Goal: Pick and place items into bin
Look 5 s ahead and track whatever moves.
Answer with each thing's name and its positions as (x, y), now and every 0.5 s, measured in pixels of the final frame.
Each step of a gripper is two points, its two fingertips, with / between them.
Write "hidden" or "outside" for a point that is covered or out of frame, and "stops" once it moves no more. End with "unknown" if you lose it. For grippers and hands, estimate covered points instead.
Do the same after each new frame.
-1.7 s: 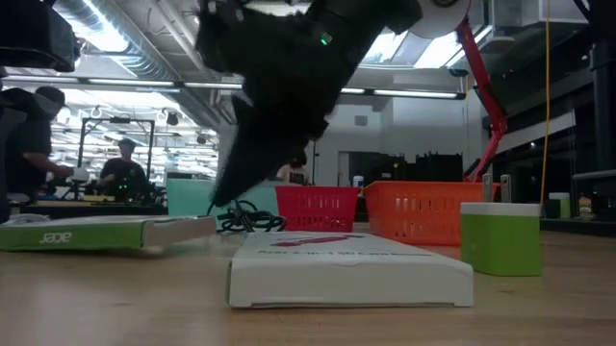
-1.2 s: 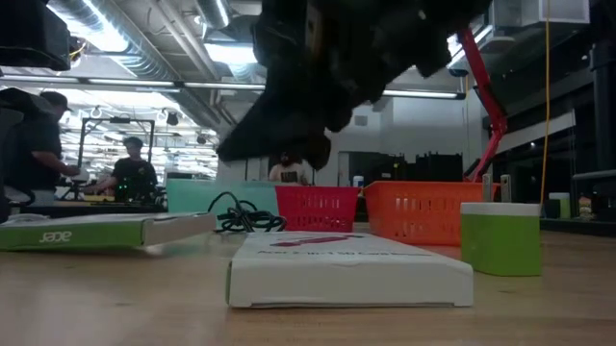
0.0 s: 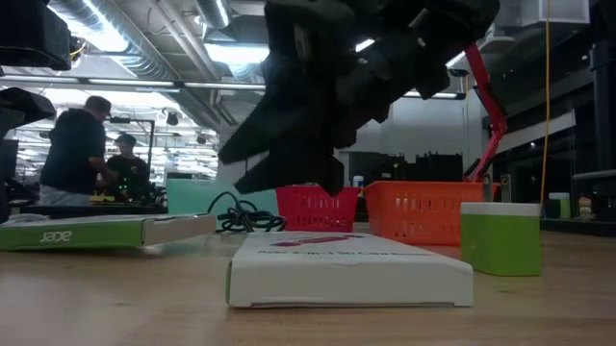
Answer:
green and white Acer box: (104, 232) (104, 232) (104, 232) (105, 232) (106, 232) (107, 232) (106, 232) (102, 227) (93, 230) (78, 226) (70, 225)
coiled black cable: (246, 217) (246, 217) (246, 217) (246, 217) (246, 217) (246, 217) (246, 217) (239, 219) (228, 219) (223, 219) (222, 218)
robot's right gripper: (222, 159)/(236, 187) (209, 188)/(225, 211) (200, 199)/(218, 220) (195, 211)/(212, 233) (183, 193)/(200, 219) (197, 210)/(213, 233) (183, 190)/(199, 217) (180, 226)/(198, 252) (159, 214)/(179, 245) (138, 205)/(157, 241) (138, 206)/(142, 216)

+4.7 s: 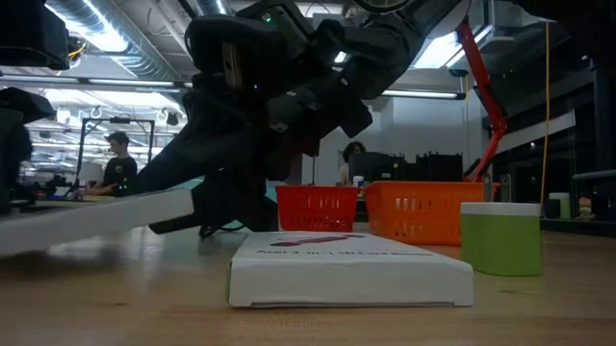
green and white Acer box: (71, 222) (69, 228) (73, 199) (94, 154) (139, 127) (231, 88) (254, 64) (258, 76) (252, 108) (242, 141) (241, 162)
robot's left gripper: outside (1, 229)/(1, 229) (8, 131)/(8, 131) outside outside outside (129, 61)/(129, 61) (135, 114)/(134, 114) (174, 59)/(174, 59) (197, 75)/(197, 75) (197, 74)/(197, 74)
robot's right gripper: (136, 199)/(150, 232) (140, 206)/(144, 215) (142, 207)/(143, 210) (165, 152)/(166, 154) (200, 123)/(200, 124) (273, 92)/(274, 93) (286, 78)/(286, 79) (288, 96)/(288, 96) (288, 111)/(288, 111) (265, 148)/(265, 149) (255, 159)/(255, 160)

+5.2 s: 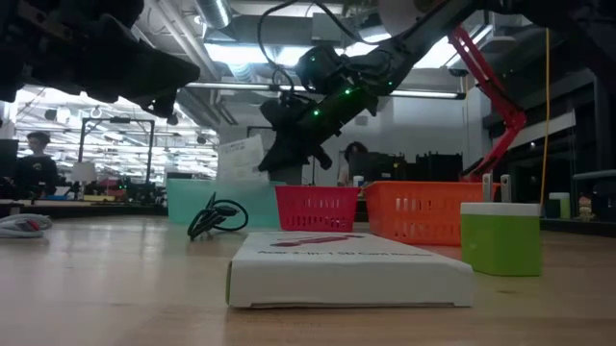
white Acer card reader box: (339, 264) (339, 264) (339, 264) (339, 264) (339, 264) (339, 264) (339, 264) (342, 259) (345, 253) (365, 270) (365, 270)
robot's left gripper: (197, 74)/(197, 74) (198, 74)/(198, 74) (202, 77)/(202, 77) (215, 86)/(215, 86) (246, 129)/(246, 129) (270, 179)/(270, 179) (249, 198)/(249, 198) (255, 215)/(255, 215) (249, 234)/(249, 234) (245, 235)/(245, 235) (283, 208)/(283, 208)
robot's right gripper: (261, 168)/(262, 169) (257, 164)/(265, 169) (251, 127)/(254, 129) (313, 82)/(313, 82) (390, 62)/(390, 62) (452, 82)/(452, 82) (489, 89)/(489, 89) (484, 93)/(484, 93) stops

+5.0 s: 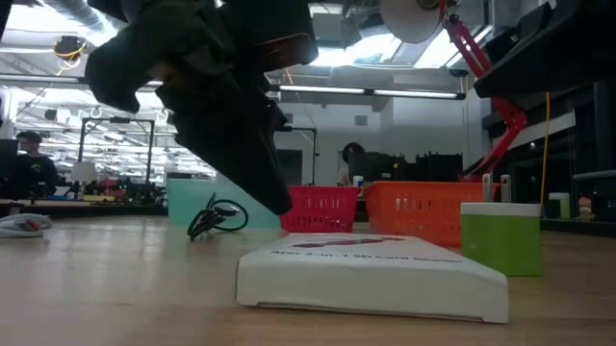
white Acer card reader box: (365, 270) (365, 270) (365, 270) (378, 252) (377, 245) (377, 246) (378, 247) (377, 247) (355, 228) (322, 184) (319, 134)
robot's left gripper: (283, 208)/(283, 208) (296, 204)/(296, 204) (294, 224)/(294, 224) (288, 232)/(288, 232) (284, 237)/(284, 237) (284, 237)/(284, 237) (282, 239)/(282, 239) (282, 239)/(282, 239) (281, 240)/(281, 240) (281, 240)/(281, 240) (275, 214)/(275, 214)
robot's right gripper: (483, 92)/(483, 92) (483, 92)/(483, 92) (483, 92)/(483, 92) (483, 95)/(483, 95) (497, 143)/(496, 143) outside/(589, 156) (552, 278)/(470, 213) (504, 295)/(445, 227) (457, 256)/(416, 196) (384, 232)/(369, 197) (373, 212)/(371, 207)

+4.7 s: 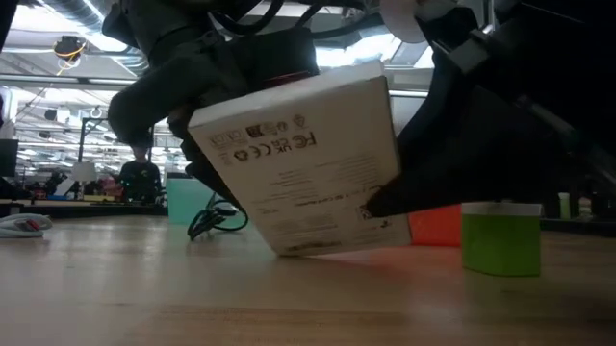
white Acer card reader box: (309, 161) (326, 116) (344, 71) (337, 52) (296, 70) (260, 74) (246, 80) (249, 110) (253, 121) (257, 133) hidden
robot's left gripper: (281, 240)/(280, 240) (270, 175)/(270, 175) (253, 88)/(253, 88) (233, 75)/(233, 75) (216, 68)/(216, 68) (187, 81)/(187, 81) (181, 63)/(181, 63) stops
robot's right gripper: (372, 211)/(369, 203) (380, 210)/(377, 205) (399, 129)/(397, 125) (406, 77)/(405, 75) (348, 115)/(347, 113) (272, 91)/(273, 91) (250, 90)/(251, 91) (257, 120)/(258, 122) (263, 130)/(265, 132) (267, 136)/(270, 138) (262, 127)/(267, 133)

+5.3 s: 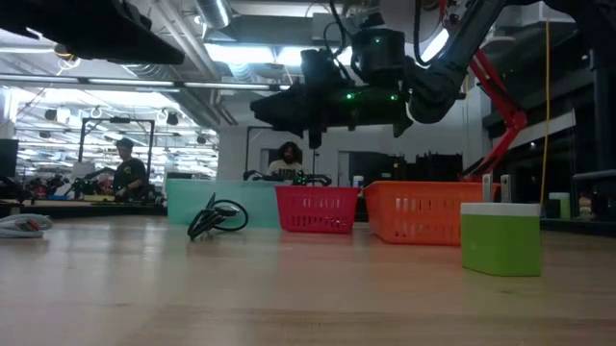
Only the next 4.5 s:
bundled white cable: (21, 226) (21, 226) (21, 226) (21, 226) (21, 226) (21, 226) (21, 226) (27, 224) (29, 222) (73, 146)
robot's left gripper: (182, 59)/(182, 59) (173, 74)/(173, 74) (167, 105)/(167, 105) (86, 127)/(86, 127) outside (14, 154)/outside outside outside outside outside
robot's right gripper: (251, 107)/(253, 113) (242, 113)/(242, 114) (271, 137)/(271, 137) (306, 122)/(306, 122) (310, 134)/(310, 134) (310, 135)/(310, 135) (310, 135)/(310, 135) (310, 135)/(310, 135) (313, 144)/(313, 144) (315, 147)/(315, 147)

